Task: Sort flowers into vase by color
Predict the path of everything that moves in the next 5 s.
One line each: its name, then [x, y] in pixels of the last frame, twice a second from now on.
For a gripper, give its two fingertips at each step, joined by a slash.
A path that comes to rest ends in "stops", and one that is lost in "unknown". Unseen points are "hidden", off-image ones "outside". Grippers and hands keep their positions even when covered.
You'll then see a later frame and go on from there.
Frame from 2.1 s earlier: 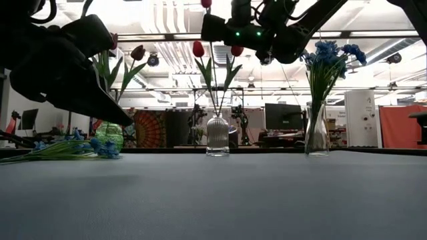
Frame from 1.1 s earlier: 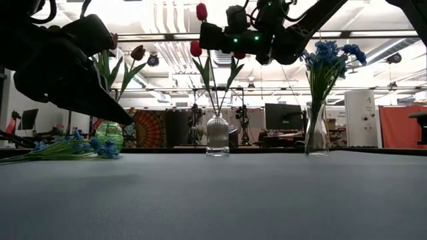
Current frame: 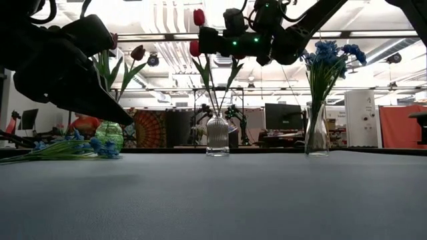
red tulip: [207, 61] [205, 83] stops
blue flower bunch: [68, 150] [68, 150] [68, 150] [68, 150] [68, 150] [68, 150] [68, 150] [75, 141] [85, 131] [111, 85] [126, 23]
robot's left gripper: [131, 122]/[131, 123] [131, 123]/[130, 124] [131, 122]/[130, 123] [127, 105]/[126, 100] [62, 88]/[70, 86] [30, 119]/[46, 123] [19, 149]/[36, 155] [28, 162]/[33, 164] [28, 154]/[29, 154] [58, 96]/[58, 96] [124, 18]/[124, 17]
robot's right gripper: [202, 42]/[205, 42] [200, 42]/[207, 43] [199, 22]/[208, 24] outside outside outside outside outside outside outside outside/[272, 6]

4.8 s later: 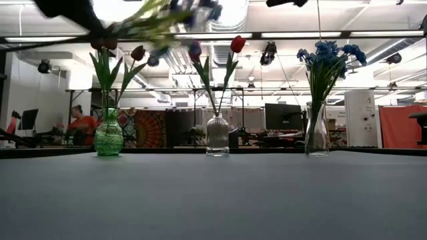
blue flower bunch: [141, 25] [103, 19] [150, 17] [185, 24] [204, 35] [216, 35] [228, 28] [278, 25] [279, 28] [284, 33] [283, 34]
robot's left gripper: [104, 40]/[104, 40] outside outside outside outside outside [225, 10]/[229, 6] [225, 29]/[231, 24] [225, 34]/[231, 30] [225, 41]/[230, 37] [223, 40]/[229, 36]
robot's right gripper: outside/[268, 5] outside/[265, 10] outside/[262, 7] outside outside outside outside outside [272, 25]/[272, 25] [280, 48]/[280, 47] [284, 54]/[284, 54]

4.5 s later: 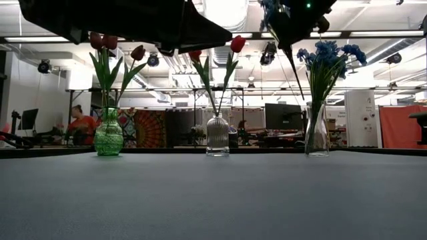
blue flower bunch: [284, 33] [283, 34] [282, 34] [282, 31] [285, 35] [287, 38] [286, 41] [287, 45] [290, 52] [299, 66] [310, 81]
robot's left gripper: [225, 41]/[230, 37] [223, 40]/[229, 36] [223, 41]/[229, 37] [223, 42]/[228, 38] [223, 42]/[228, 38] [223, 42]/[228, 38] [223, 43]/[228, 39] [222, 44]/[227, 41] [222, 44]/[227, 41] [222, 44]/[227, 41] [216, 8]/outside
robot's right gripper: [280, 48]/[280, 47] [284, 54]/[284, 54] [281, 51]/[281, 51] [278, 45]/[278, 45] [286, 50]/[286, 50] [285, 53]/[285, 53] [284, 56]/[285, 56] [283, 56]/[289, 55] [288, 53]/[298, 51] [295, 45]/[306, 45] [290, 21]/[299, 25]

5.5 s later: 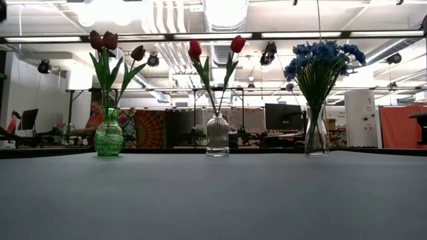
robot's left gripper: outside outside [85, 16]/[80, 12] [99, 29]/[95, 26] [89, 40]/[87, 39] [92, 48]/[91, 47] [92, 52]/[92, 52] [93, 56]/[92, 56] [93, 59]/[93, 59] [93, 63]/[93, 63] [94, 66]/[93, 66]
robot's right gripper: outside outside outside/[318, 8] outside/[307, 10] [350, 37]/[335, 45] [353, 50]/[338, 59] stops

